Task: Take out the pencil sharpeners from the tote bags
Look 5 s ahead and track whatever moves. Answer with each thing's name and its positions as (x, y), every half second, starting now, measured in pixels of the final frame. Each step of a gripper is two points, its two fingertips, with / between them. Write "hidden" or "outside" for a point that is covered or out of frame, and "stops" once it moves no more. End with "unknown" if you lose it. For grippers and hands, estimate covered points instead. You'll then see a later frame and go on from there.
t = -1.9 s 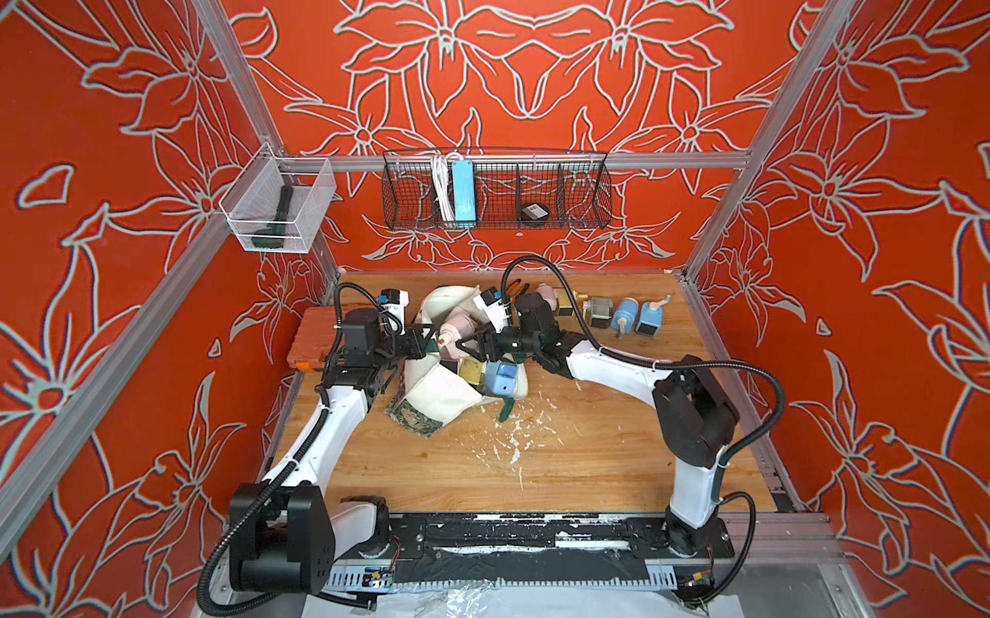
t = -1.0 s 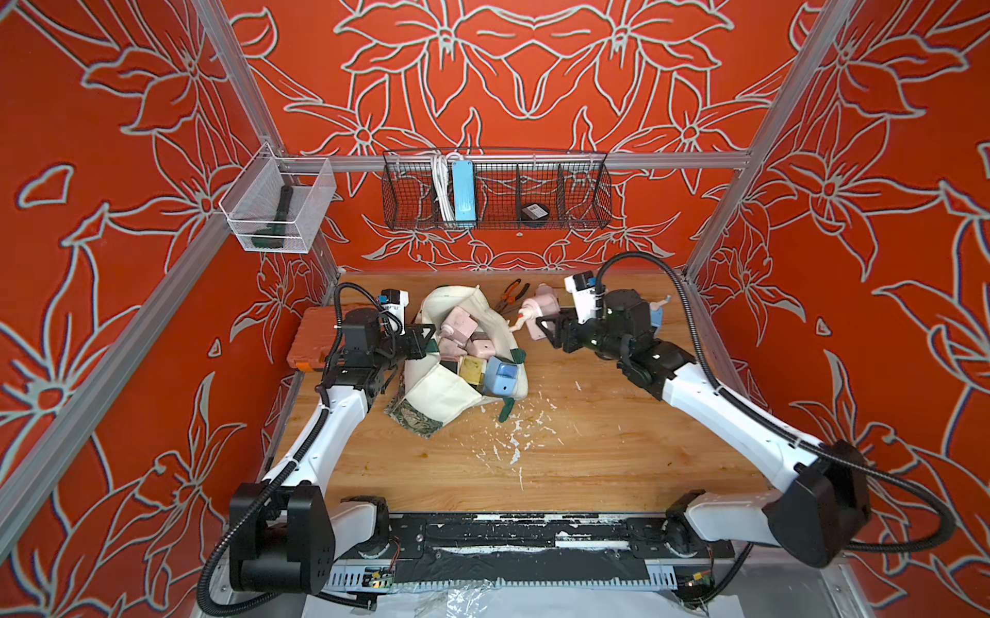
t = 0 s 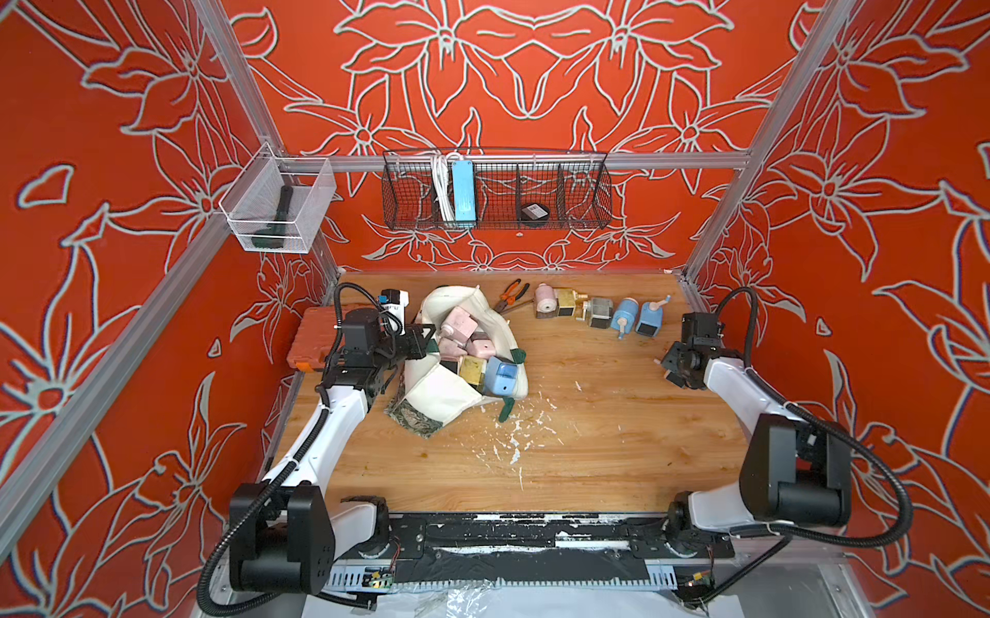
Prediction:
cream tote bag: (456, 360) (456, 360) (456, 360) (456, 360) (456, 360) (456, 360) (459, 361) (461, 362) (459, 364) (457, 374) (455, 383)
blue pencil sharpener: (500, 377) (500, 377) (500, 377) (500, 377) (500, 377) (500, 377) (502, 379) (504, 380) hidden hidden (489, 422)
pink pencil sharpener: (450, 351) (450, 351) (450, 351) (450, 351) (450, 351) (450, 351) (453, 351) (457, 351) (459, 353) hidden (450, 386)
yellow pencil sharpener: (472, 371) (472, 371) (472, 371) (472, 371) (472, 371) (472, 371) (474, 371) (476, 372) (474, 379) hidden (467, 397)
pink pencil sharpener: (459, 324) (459, 324) (459, 324) (459, 324) (459, 324) (459, 324) (462, 324) (465, 325) (470, 327) (476, 335) (480, 342)
pink pencil sharpener: (480, 348) (480, 348) (480, 348) (480, 348) (480, 348) (480, 348) (481, 348) (483, 348) (486, 351) (490, 362) (492, 371)
robot's left gripper: (435, 328)/(435, 328) (435, 328)/(435, 328) (436, 328)/(436, 328) (436, 328)/(436, 328) (437, 328)/(437, 328) (437, 328)/(437, 328) (438, 328)/(438, 328) (454, 335)/(454, 335) (451, 332)/(451, 332) (445, 336)/(445, 336) (436, 340)/(436, 340)
robot's right gripper: (675, 360)/(698, 373) (682, 344)/(702, 358) (671, 331)/(692, 343) (668, 329)/(691, 343) (678, 325)/(703, 342) (647, 353)/(670, 362) (644, 366)/(665, 373) (563, 364)/(572, 363) (484, 405)/(487, 403) (439, 444)/(442, 438) (472, 398)/(484, 384)

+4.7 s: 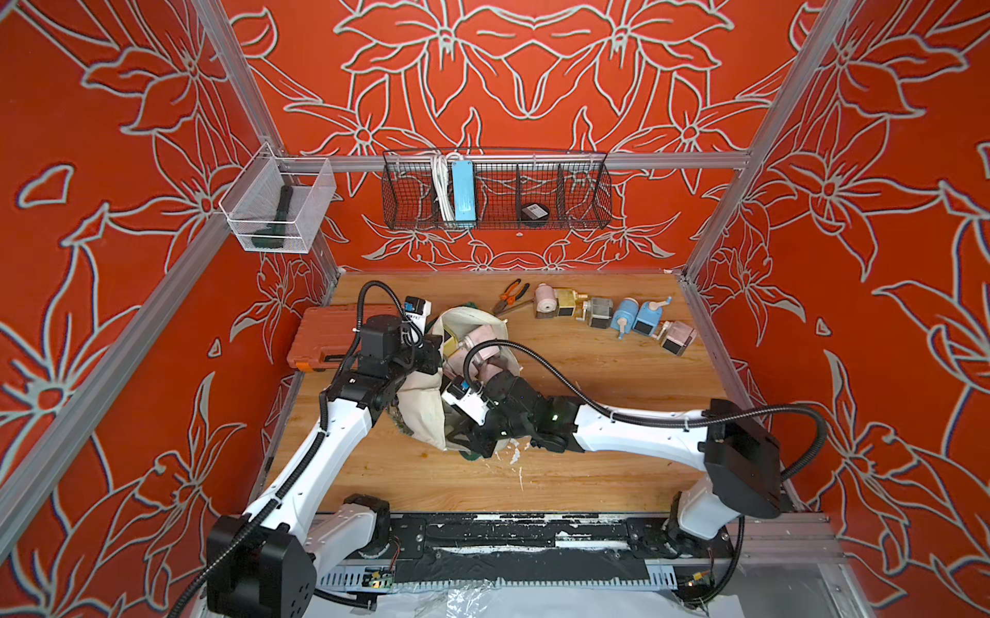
blue pencil sharpener: hidden (489, 422) (489, 420) (487, 420) (487, 420) (488, 421) (489, 422) (505, 399) (526, 368) hidden hidden
robot's right gripper: (448, 437)/(454, 426) (479, 412)/(495, 394) (485, 422)/(502, 396) (486, 419)/(512, 412) (490, 418)/(517, 417) (490, 411)/(516, 417) (484, 412)/(504, 419) (489, 408)/(509, 405) (528, 363)/(548, 356) (545, 340)/(566, 337) (542, 329)/(561, 326)

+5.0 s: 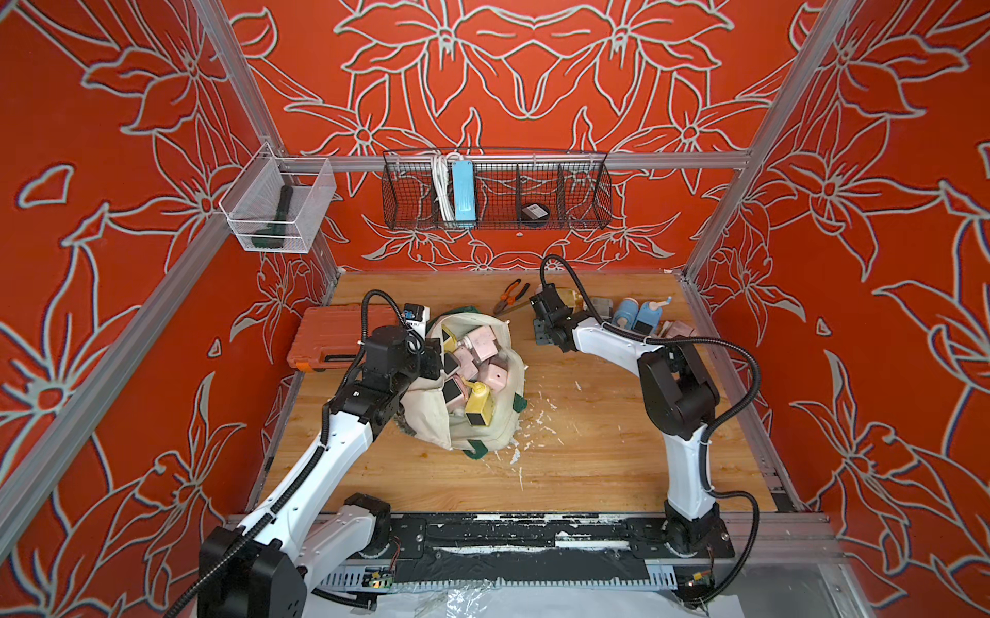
robot's right gripper: (542, 329)/(561, 326) (533, 325)/(551, 322) (532, 329)/(556, 326) (546, 325)/(569, 324) (493, 397)/(505, 380) (465, 410)/(468, 380) (460, 417)/(453, 385) (457, 419)/(449, 392) (446, 415)/(441, 392) (447, 417)/(447, 393) (459, 419)/(463, 397)

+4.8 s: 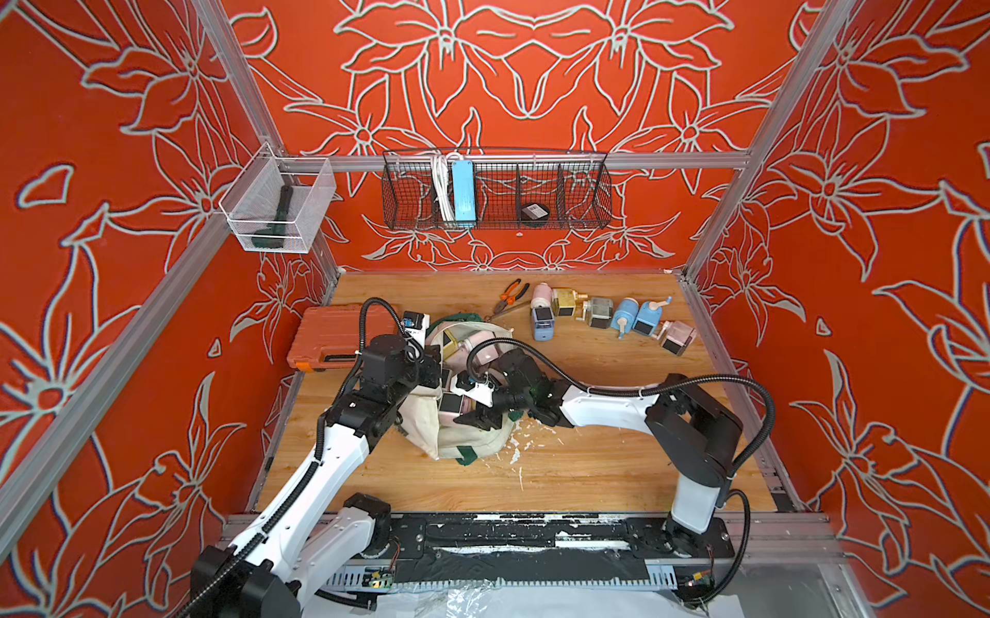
pink pencil sharpener: (458, 405) (466, 400) (485, 384) (514, 358) (562, 325) (578, 321) (575, 321) hidden hidden (563, 326) (563, 329)
robot's right gripper: (455, 420)/(458, 397) (466, 412)/(473, 390) (485, 396)/(495, 375) (509, 375)/(523, 356) (561, 321)/(583, 315) (574, 321)/(594, 320) (566, 317)/(584, 317) (564, 320)/(583, 320) (560, 320)/(578, 319) (556, 324)/(575, 323) (552, 322)/(574, 322)

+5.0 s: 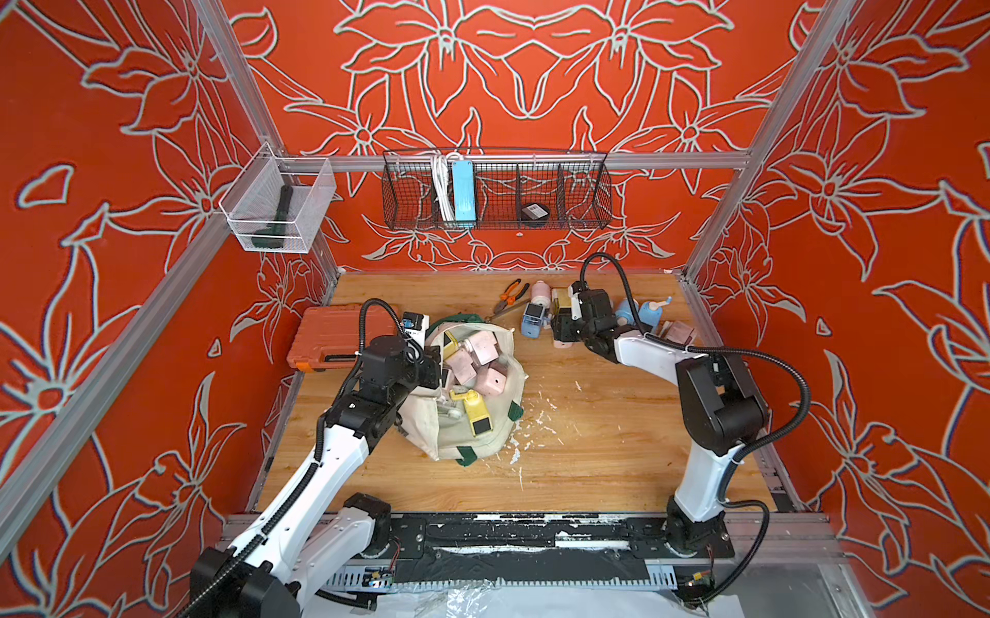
yellow pencil sharpener: (476, 413) (476, 413) (476, 413) (476, 413) hidden hidden hidden (495, 389) (558, 329) (592, 323) hidden
robot's right gripper: (552, 322)/(574, 321) (552, 316)/(572, 315) (508, 398)/(526, 387) (474, 437)/(495, 420) (458, 414)/(483, 397) (469, 424)/(492, 407) (472, 423)/(488, 412) (488, 423)/(502, 408) (552, 349)/(571, 343) (588, 346)/(607, 348) (577, 340)/(594, 342)

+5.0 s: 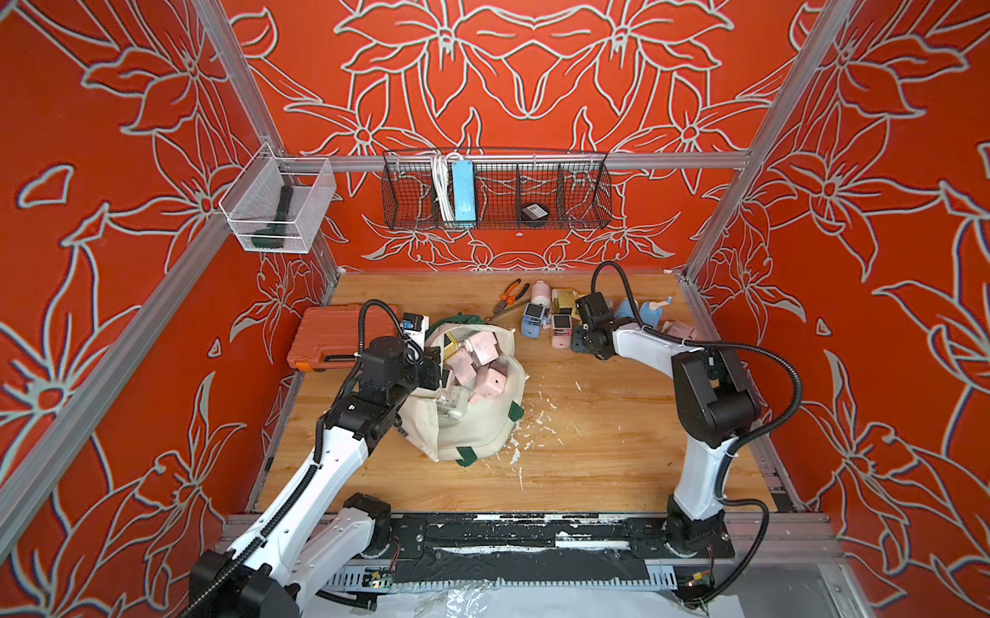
pink pencil sharpener: (444, 377) (444, 377) (444, 377) (444, 377) (444, 377) (444, 377) (444, 377) (443, 378) (454, 381) (478, 385) (518, 352)
robot's right gripper: (577, 340)/(594, 342) (571, 333)/(588, 335) (569, 339)/(591, 342) (579, 322)/(604, 325) (516, 359)/(534, 350) (459, 414)/(473, 391) (435, 398)/(454, 371) (429, 392)/(442, 371) (440, 405)/(451, 383) (472, 404)/(485, 380) (511, 361)/(530, 340)

